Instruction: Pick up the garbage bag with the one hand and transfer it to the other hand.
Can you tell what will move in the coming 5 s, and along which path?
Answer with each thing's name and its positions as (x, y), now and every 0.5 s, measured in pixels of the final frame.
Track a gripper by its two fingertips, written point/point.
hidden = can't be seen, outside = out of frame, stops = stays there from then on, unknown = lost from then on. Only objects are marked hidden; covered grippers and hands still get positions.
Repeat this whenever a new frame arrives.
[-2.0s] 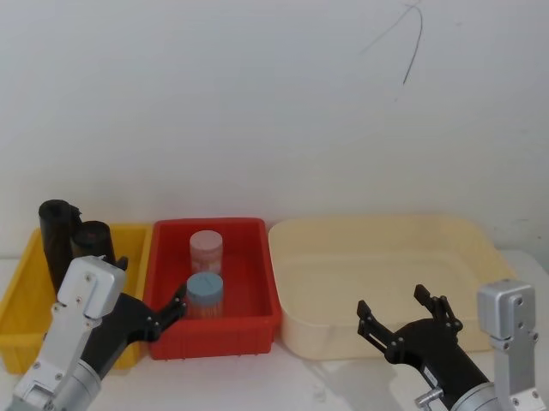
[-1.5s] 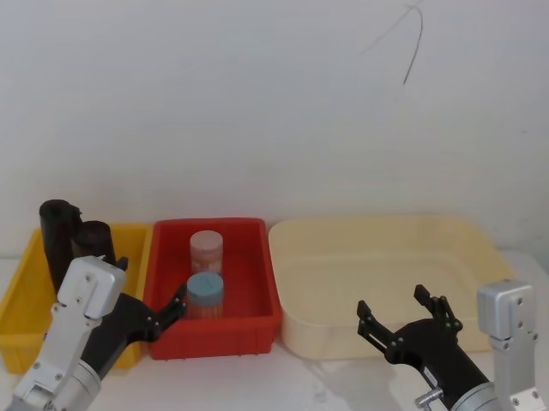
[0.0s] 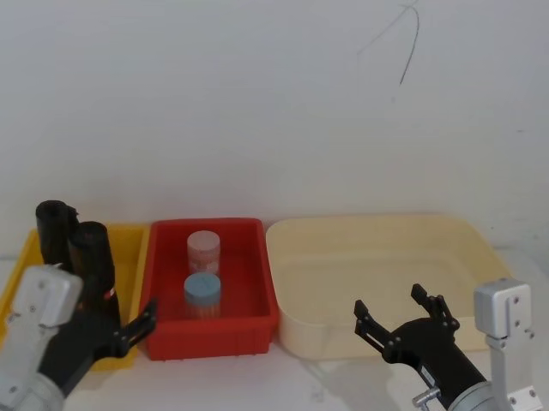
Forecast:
black garbage bag roll: (97, 276) (97, 276) (97, 276) (97, 276) (97, 276) (97, 276) (96, 271) (105, 220) (150, 182) (201, 182) (238, 200)
robot's left gripper: (105, 275)/(162, 300) (55, 288)/(112, 306) (48, 271)/(104, 288) (61, 260)/(115, 278) (69, 248)/(121, 266) (81, 239)/(122, 254) (90, 238)/(118, 248) (99, 186)/(127, 197) (134, 131)/(161, 142) (204, 143)/(228, 157) (243, 163)/(266, 179)
robot's right gripper: (360, 302)/(415, 285) (360, 302)/(415, 285) (360, 302)/(415, 285) (360, 302)/(415, 285) (360, 302)/(415, 285) (360, 302)/(415, 285) (360, 302)/(415, 285) (360, 302)/(415, 285) (360, 302)/(415, 285) (350, 301)/(403, 281) (316, 298)/(365, 270)

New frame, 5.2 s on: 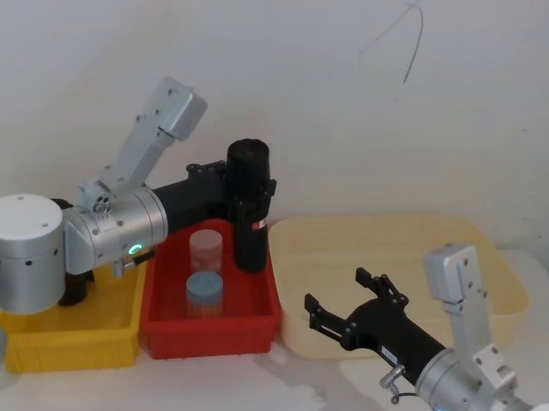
black garbage bag roll: (249, 205) (260, 214) (271, 223) (274, 231) (275, 236) (276, 239) (279, 241) (293, 236) (319, 218) (318, 258) (311, 273)
robot's left gripper: (252, 166)/(275, 183) (270, 178)/(293, 197) (276, 184)/(298, 202) (278, 190)/(301, 207) (281, 202)/(302, 219) (282, 207)/(303, 224) (282, 208)/(303, 226) (272, 205)/(309, 235) (243, 197)/(283, 225) (195, 188)/(238, 211) (176, 186)/(220, 207)
robot's right gripper: (308, 297)/(356, 270) (294, 284)/(343, 261) (269, 280)/(318, 258) (249, 283)/(298, 258) (249, 268)/(299, 246) (257, 258)/(292, 243) (262, 254)/(288, 244) (272, 245)/(298, 236) (301, 222)/(327, 217) (318, 218)/(352, 212) (317, 220)/(368, 211)

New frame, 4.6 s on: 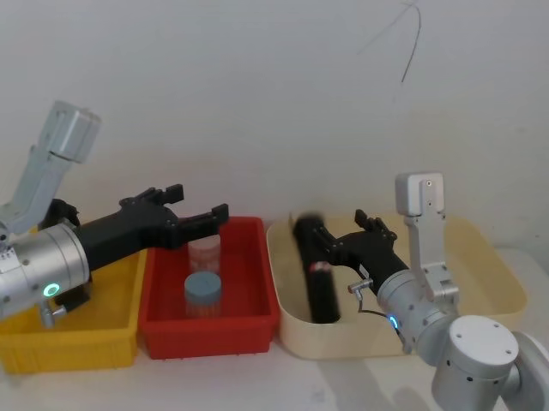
black garbage bag roll: (317, 269) (310, 274) (304, 279) stops
robot's left gripper: (190, 188)/(233, 210) (174, 186)/(218, 207) (170, 185)/(214, 207) stops
robot's right gripper: (319, 218)/(356, 211) (318, 220)/(369, 210) (295, 237)/(344, 223) (248, 258)/(296, 238) (227, 269)/(274, 246) (209, 289)/(253, 260) (197, 297)/(240, 266) (190, 295)/(233, 266) (181, 297)/(225, 270) (174, 298)/(218, 272) (182, 287)/(217, 268)

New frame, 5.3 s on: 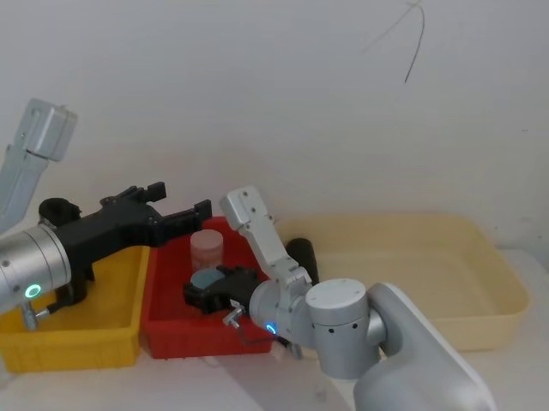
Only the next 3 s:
toothpick jar with blue lid: (207, 293) (243, 252) (279, 211) (335, 226) (393, 267) (399, 266) (401, 266)
robot's right gripper: (186, 284)/(215, 269) (193, 253)/(223, 240) (250, 187)/(281, 180) (316, 158)/(356, 154) (316, 182)/(365, 172) (274, 236)/(323, 214) (235, 283)/(284, 251)

